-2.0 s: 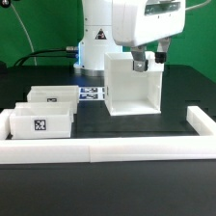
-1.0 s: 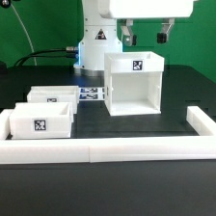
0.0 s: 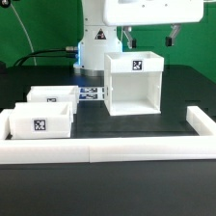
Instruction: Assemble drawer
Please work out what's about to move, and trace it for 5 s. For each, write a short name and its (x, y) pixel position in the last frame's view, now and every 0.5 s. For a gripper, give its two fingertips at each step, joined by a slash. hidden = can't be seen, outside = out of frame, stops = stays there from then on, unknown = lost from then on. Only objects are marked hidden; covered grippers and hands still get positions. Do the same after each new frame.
white drawer housing: (134, 83) (134, 83) (134, 83) (134, 83) (132, 84) (130, 83) (129, 88) (130, 99) (133, 102) (137, 105) (141, 105)
gripper: (136, 47)/(166, 46) (136, 48)/(167, 46) (140, 57)/(169, 53) (136, 63)/(164, 61) (145, 62)/(155, 61) (149, 62)/(151, 62) (150, 66)/(152, 65) (155, 74)/(157, 74) (166, 81)/(169, 81) (169, 82)/(172, 82) (172, 81)/(175, 81)

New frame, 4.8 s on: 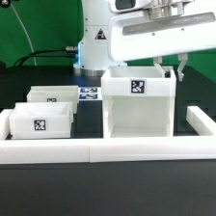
white drawer housing: (139, 106) (145, 104) (150, 102) (156, 102) (166, 102) (178, 107) (179, 110) stops
gripper: (171, 81)/(174, 81) (178, 80)/(181, 79) (178, 80)/(181, 80) (182, 79)/(184, 79) (184, 82)/(185, 83) (199, 87)/(201, 87) (201, 89)/(202, 89) (197, 87)/(209, 89) (192, 85)/(213, 86) (166, 64)/(193, 58) (147, 64)/(185, 59)

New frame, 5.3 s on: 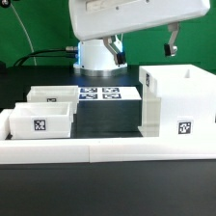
white drawer with knob: (41, 120) (41, 120) (41, 120) (41, 120) (41, 120) (41, 120) (41, 120) (41, 120) (45, 118) (50, 113) (56, 108)
gripper: (126, 63)/(166, 56) (113, 65)/(154, 58) (70, 75)/(108, 73) (72, 76)/(111, 73) (54, 93)/(89, 91) (50, 109)/(84, 108) (51, 120)/(85, 119) (58, 121)/(78, 120) (67, 121)/(69, 121) (67, 121)/(69, 121) (81, 109)/(84, 109)

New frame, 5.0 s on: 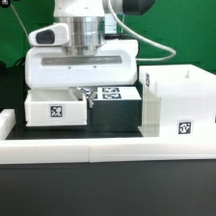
white drawer with knob: (56, 108) (61, 104) (66, 108) (75, 113) (86, 116) (97, 118) (103, 118) (109, 119) (109, 120) (118, 122) (120, 123)
gripper: (81, 109)/(84, 109) (84, 103)/(86, 103) (85, 106)/(87, 106) (90, 110)/(92, 110) (92, 110)/(93, 109) (94, 110)/(94, 110) (94, 111)/(94, 110) (97, 114)/(97, 113) (99, 114)/(99, 113) (105, 114)/(105, 114) (108, 118)/(108, 117)

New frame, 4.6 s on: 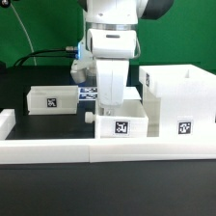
white drawer with knob: (120, 122) (120, 123) (120, 125) (122, 125) (124, 124) (129, 125) (129, 126) (132, 126) (133, 126) (135, 126) (137, 126)
gripper: (108, 115)/(108, 115) (108, 118)/(108, 117) (108, 118)/(108, 117) (110, 118)/(110, 118) (114, 118)/(113, 118) (119, 118)/(118, 118) (116, 118)/(116, 117) (118, 118)/(118, 118) (119, 119)/(119, 118) (123, 119)/(122, 118) (122, 119)/(122, 118)

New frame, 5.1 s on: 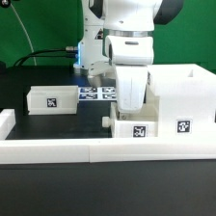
white drawer with knob: (138, 126) (142, 127) (143, 128) (143, 128) (143, 128) (144, 127) (148, 127) (158, 126) (167, 126) (169, 126) (169, 126)
gripper: (124, 119)/(123, 118) (127, 120)/(126, 119) (129, 113)/(126, 104) (111, 104)/(108, 94) (95, 106)/(93, 96) (83, 119)/(78, 107) (108, 129)/(102, 117) (122, 129)/(116, 116) (128, 127)/(123, 114) (109, 120)/(107, 107) (66, 98)/(73, 89)

